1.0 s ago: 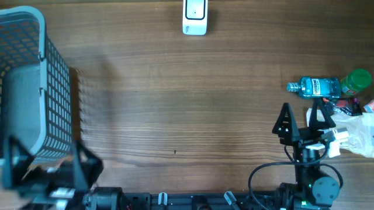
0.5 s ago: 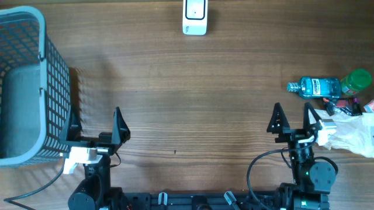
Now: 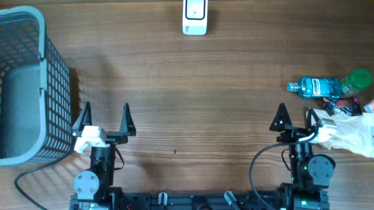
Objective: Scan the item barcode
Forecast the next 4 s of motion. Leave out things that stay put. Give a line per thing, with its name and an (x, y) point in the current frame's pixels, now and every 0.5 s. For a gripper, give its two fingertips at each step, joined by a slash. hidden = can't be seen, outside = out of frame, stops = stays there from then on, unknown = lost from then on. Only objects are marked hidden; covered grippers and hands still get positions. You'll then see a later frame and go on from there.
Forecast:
robot's left gripper: (90, 102)/(125, 103) (93, 108)/(125, 106) (97, 113)/(128, 111) (97, 113)/(128, 111) (93, 113)/(124, 110) stops

